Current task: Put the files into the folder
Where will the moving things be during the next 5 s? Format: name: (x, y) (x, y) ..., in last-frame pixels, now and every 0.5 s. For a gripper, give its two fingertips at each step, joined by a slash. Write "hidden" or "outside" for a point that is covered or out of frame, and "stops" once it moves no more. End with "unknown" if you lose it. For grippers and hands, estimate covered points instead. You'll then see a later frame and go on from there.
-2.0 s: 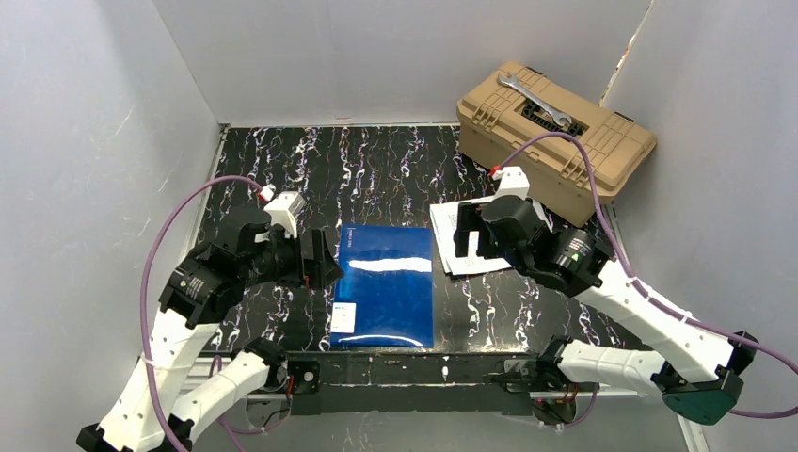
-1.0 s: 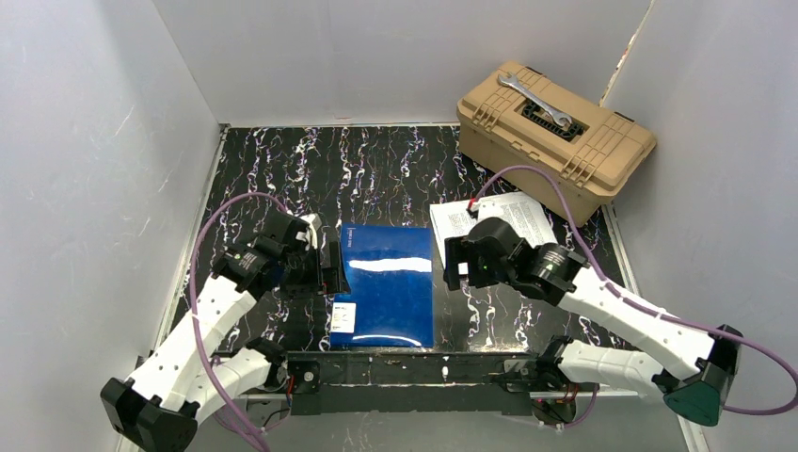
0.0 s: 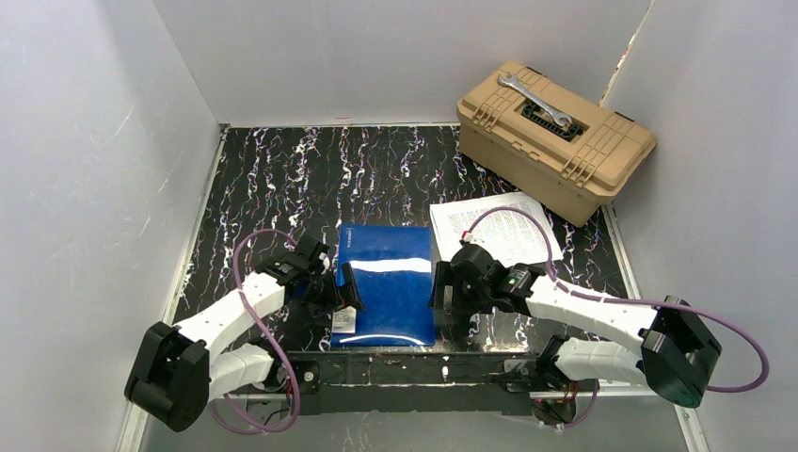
blue plastic folder: (384, 286) (390, 280) (395, 274) (393, 268) (391, 262) stops
robot's left gripper: (335, 324)/(365, 309) (351, 319)/(378, 302) (346, 313)/(374, 298) (352, 316)/(379, 300) (350, 303)/(377, 287) (337, 296)/(367, 282) (329, 312)/(353, 297) (335, 305)/(345, 296) (335, 306)/(343, 298) stops
robot's right gripper: (429, 304)/(461, 308) (430, 302)/(462, 309) (432, 305)/(463, 312) (420, 300)/(449, 307) (416, 291)/(446, 297) (417, 290)/(449, 295) (424, 291)/(455, 292) (422, 290)/(452, 291) (421, 294)/(451, 294) (422, 296)/(451, 297) (414, 292)/(443, 294)

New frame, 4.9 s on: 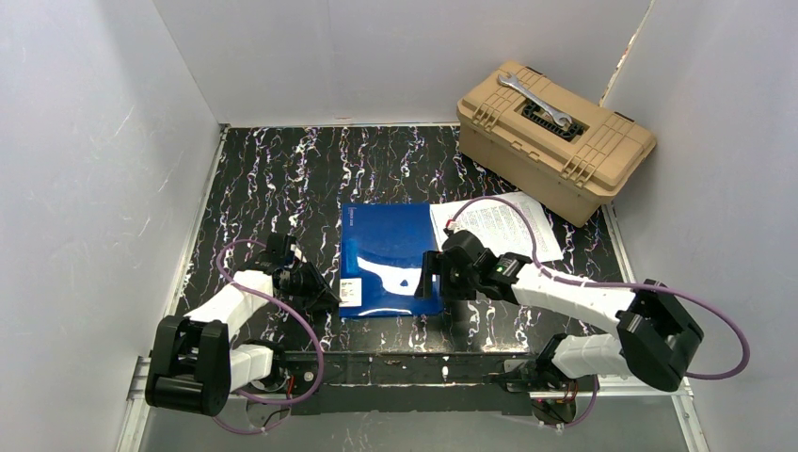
blue plastic folder: (389, 260) (388, 261) (388, 261) (388, 261) (388, 260) (387, 257) (385, 253) (387, 248) (391, 242) stops
robot's left gripper: (335, 303)/(339, 300) (334, 304)/(337, 301) (334, 304)/(337, 301) (335, 304)/(337, 302) (335, 303)/(336, 302) (336, 303)/(337, 302) (336, 303)/(338, 301) (325, 280)/(344, 264) (327, 242)/(351, 225) (332, 218)/(355, 198) (331, 219)/(356, 198)
robot's right gripper: (416, 293)/(445, 295) (410, 290)/(439, 293) (409, 292)/(438, 296) (408, 291)/(435, 297) (413, 294)/(436, 301) (415, 294)/(424, 298) (419, 290)/(419, 290) (411, 267)/(411, 267) (396, 253)/(396, 253) (384, 260)/(384, 260) (375, 262)/(375, 262)

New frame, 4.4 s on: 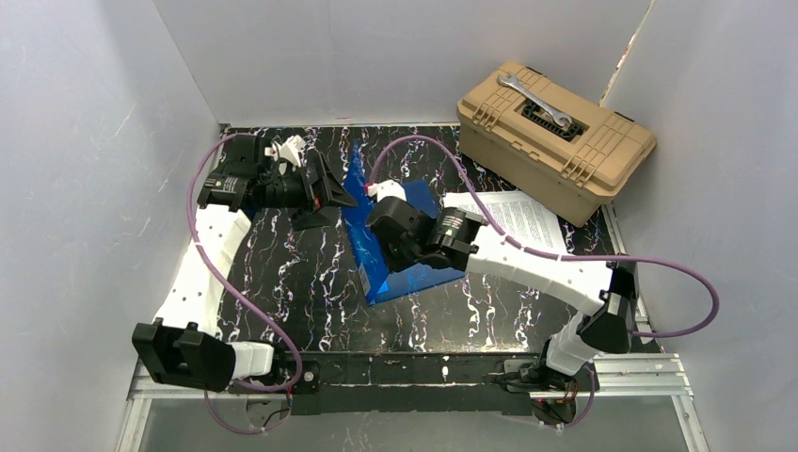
blue plastic folder: (394, 237) (392, 239) (391, 241) (389, 242) (394, 242) (400, 241) (403, 242) (400, 246) (398, 251) stops
robot's left gripper: (332, 222)/(355, 202) (331, 219)/(356, 197) (337, 219)/(345, 212) (341, 218)/(341, 218) (343, 215)/(343, 215) (353, 215)/(353, 215) (340, 231)/(340, 231) (309, 254)/(328, 246) (284, 260)/(317, 250) (283, 256)/(318, 244) (292, 255)/(325, 242)
robot's right gripper: (387, 259)/(387, 259) (376, 262)/(376, 262) (370, 263)/(370, 263) (351, 271)/(360, 265) (366, 264)/(402, 243) (401, 269)/(440, 255) (402, 267)/(437, 260) (397, 274)/(430, 268) (389, 271)/(421, 262) (395, 272)/(428, 264) (395, 271)/(428, 264)

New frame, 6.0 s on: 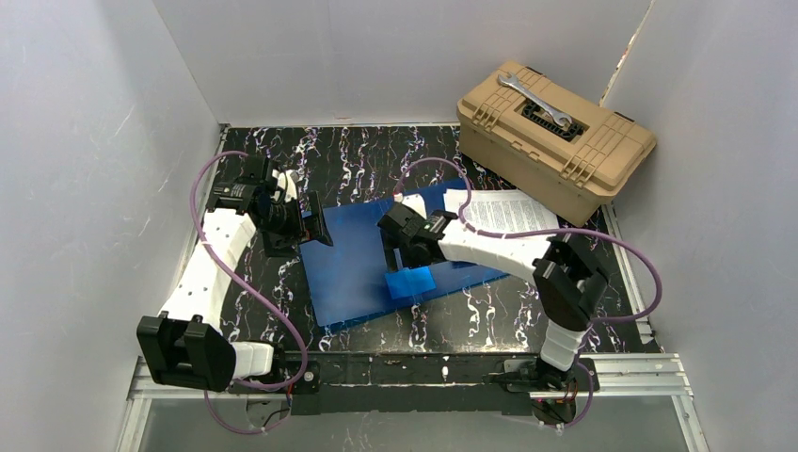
blue plastic folder: (398, 253) (398, 253) (399, 253) (401, 256) (402, 266) (401, 273) stops
robot's left gripper: (299, 255)/(331, 242) (301, 261)/(333, 248) (301, 265)/(333, 251) (302, 265)/(334, 251) (309, 267)/(339, 252) (328, 276)/(356, 260) (329, 289)/(360, 276) (324, 301)/(355, 291) (321, 309)/(352, 299) stops
robot's right gripper: (397, 266)/(431, 259) (398, 245)/(424, 239) (404, 248)/(422, 244) (408, 247)/(415, 246) (410, 270)/(418, 269) (404, 267)/(420, 266) (405, 272)/(415, 271) (406, 279)/(412, 279) stops

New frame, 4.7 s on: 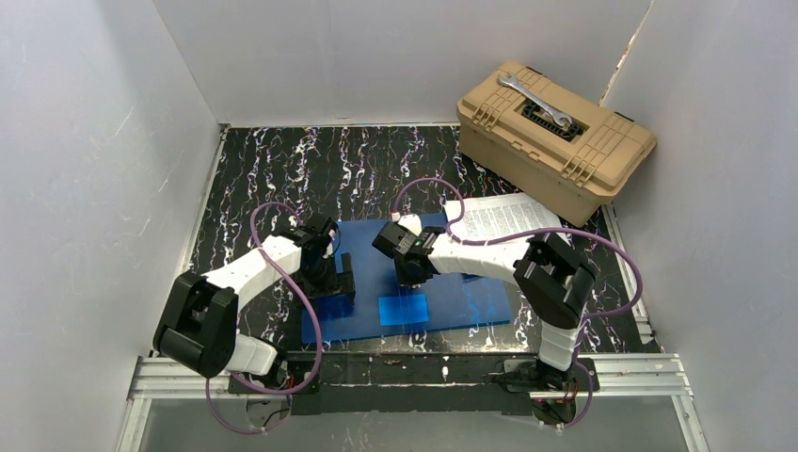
robot's left gripper: (321, 311)/(353, 302) (322, 311)/(354, 301) (321, 312)/(353, 303) (320, 313)/(352, 304) (320, 314)/(352, 305) (323, 304)/(355, 295) (335, 295)/(367, 288) (335, 301)/(368, 296) (330, 310)/(364, 305) (330, 315)/(364, 308) (330, 317)/(364, 309)
robot's right gripper: (408, 282)/(411, 281) (409, 285)/(411, 284) (411, 284)/(413, 283) (419, 282)/(421, 282) (420, 279)/(421, 279) (418, 276)/(424, 275) (418, 277)/(423, 276) (420, 279)/(423, 278) (422, 281)/(424, 281) stops

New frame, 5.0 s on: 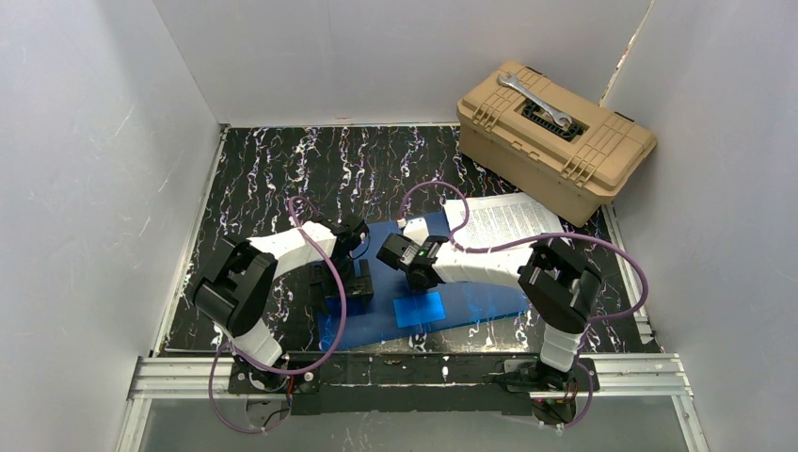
robot's left gripper: (330, 317)/(364, 310) (330, 317)/(364, 309) (329, 318)/(363, 310) (330, 311)/(364, 305) (331, 309)/(365, 303) (331, 309)/(365, 303) (331, 308)/(365, 302) (332, 301)/(367, 296) (332, 283)/(368, 279) (325, 273)/(360, 274) (321, 277)/(355, 281)
robot's right gripper: (426, 281)/(427, 281) (423, 264)/(424, 264) (426, 251)/(432, 250) (446, 278)/(446, 278) (426, 279)/(426, 279) (417, 269)/(417, 269) (412, 240)/(412, 240) (418, 223)/(429, 227) (449, 246)/(474, 256) (465, 275)/(486, 290) (471, 263)/(482, 279)

